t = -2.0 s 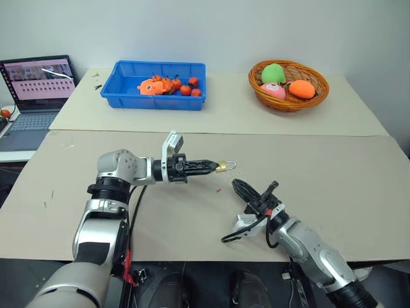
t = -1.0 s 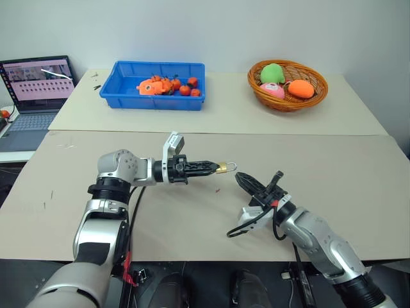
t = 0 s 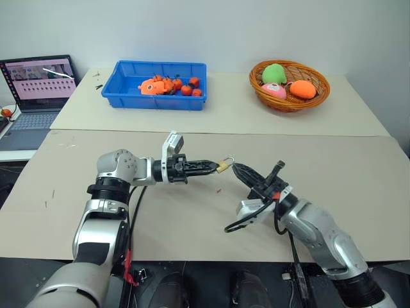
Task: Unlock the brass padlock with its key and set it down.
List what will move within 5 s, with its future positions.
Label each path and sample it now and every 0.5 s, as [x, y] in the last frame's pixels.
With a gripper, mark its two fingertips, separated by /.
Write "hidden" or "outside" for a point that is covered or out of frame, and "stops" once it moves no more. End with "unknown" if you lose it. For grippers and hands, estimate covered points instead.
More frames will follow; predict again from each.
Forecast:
brass padlock: [224, 165] [224, 166] [224, 166] [223, 165] [223, 165] [223, 165] [223, 165] [222, 165] [222, 164] [219, 171] [205, 184]
small silver key: hidden hidden hidden hidden hidden hidden hidden [213, 172] [213, 172] [209, 178] [194, 189]
left gripper: [219, 165]/[218, 169] [219, 166]/[218, 169] [219, 166]/[218, 169] [218, 166]/[217, 169] [218, 166]/[217, 169] [218, 166]/[217, 169] [218, 166]/[217, 169] [218, 166]/[217, 169] [218, 166]/[217, 169] [214, 172]/[212, 176] [200, 184]/[198, 187]
right gripper: [233, 166]/[234, 164] [234, 161]/[236, 159] [232, 162]/[234, 160] [232, 163]/[234, 161] [226, 159]/[228, 156] [228, 155]/[230, 152] [227, 161]/[229, 158] [227, 167]/[229, 164] [226, 167]/[228, 165] [241, 177]/[243, 174] [250, 193]/[250, 191]

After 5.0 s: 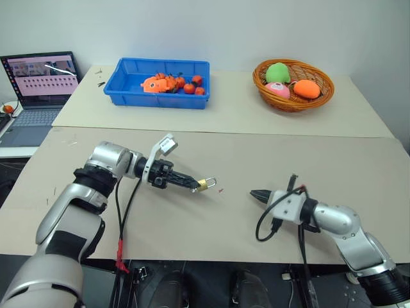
brass padlock: [205, 184] [208, 189] [211, 190] [212, 190] [212, 189] [212, 188] [213, 188] [213, 190] [213, 191] [208, 208] [210, 204]
small silver key: [194, 189] [197, 193] [200, 194] [202, 194] [202, 194] [201, 194] [202, 193] [202, 193] [201, 193] hidden hidden
left gripper: [200, 184]/[198, 187] [203, 189]/[201, 193] [206, 189]/[204, 193] [207, 190]/[205, 193] [207, 189]/[205, 193] [206, 189]/[204, 192] [208, 189]/[206, 192] [209, 189]/[207, 192] [208, 189]/[206, 193] [204, 204]/[202, 208] [199, 191]/[201, 201]
right gripper: [250, 193]/[250, 191] [246, 188]/[246, 186] [220, 194]/[220, 193] [219, 192]/[219, 190] [223, 188]/[223, 186] [227, 183]/[227, 181] [218, 185]/[218, 184] [217, 190]/[217, 187] [226, 172]/[226, 170] [239, 143]/[240, 142] [255, 143]/[256, 141]

